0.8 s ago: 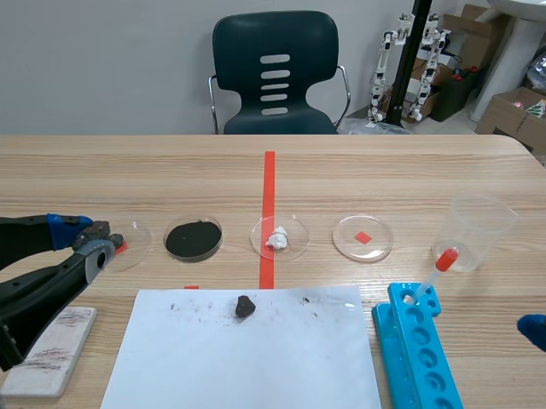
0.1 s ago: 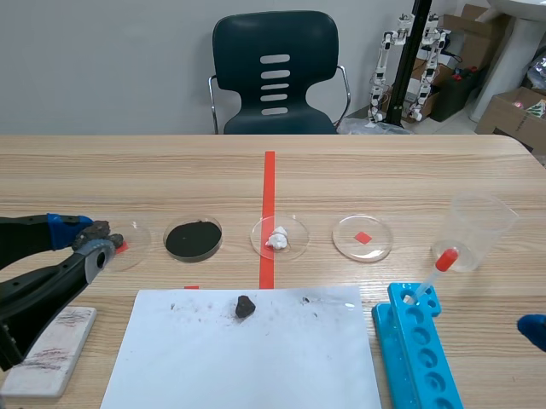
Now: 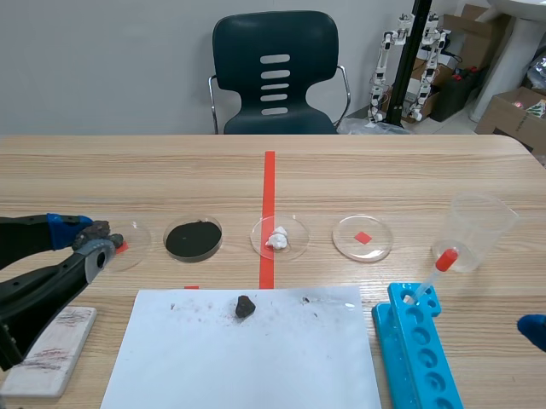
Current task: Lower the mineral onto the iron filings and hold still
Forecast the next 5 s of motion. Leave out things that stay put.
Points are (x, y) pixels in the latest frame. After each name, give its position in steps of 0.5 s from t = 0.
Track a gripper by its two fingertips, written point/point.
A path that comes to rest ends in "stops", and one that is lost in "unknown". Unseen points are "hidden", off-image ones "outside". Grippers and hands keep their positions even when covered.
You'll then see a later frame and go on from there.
dark mineral rock: (92, 235) hidden hidden hidden hidden hidden hidden hidden hidden hidden (99, 212)
robot's left gripper: (91, 239)/(100, 250) (131, 192)/(140, 200) (212, 191)/(220, 193) (210, 195)/(218, 196) (199, 219)/(207, 219) (192, 233)/(200, 233) (187, 235)/(195, 235) (188, 233)/(196, 233) (189, 233)/(197, 233) (197, 179)/(204, 180) (107, 178)/(114, 183)

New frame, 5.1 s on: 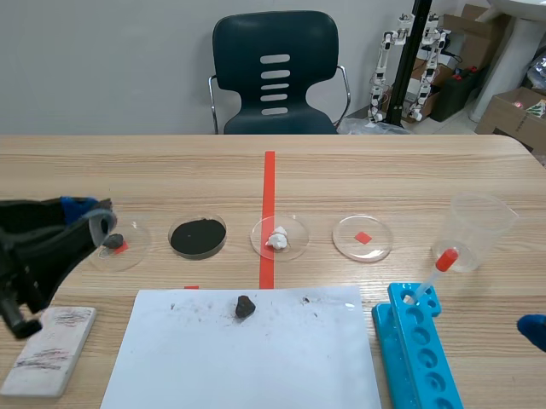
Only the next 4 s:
dark mineral rock: (99, 212) (58, 294) (83, 325) (80, 329) (78, 332) (76, 336) (76, 336) (79, 344) (79, 344)
robot's left gripper: (97, 213)/(104, 219) (55, 298)/(61, 310) (80, 330)/(88, 344) (74, 340)/(83, 352) (74, 340)/(83, 353) (74, 340)/(83, 353) (74, 340)/(83, 353) (77, 349)/(87, 361) (77, 349)/(87, 361)

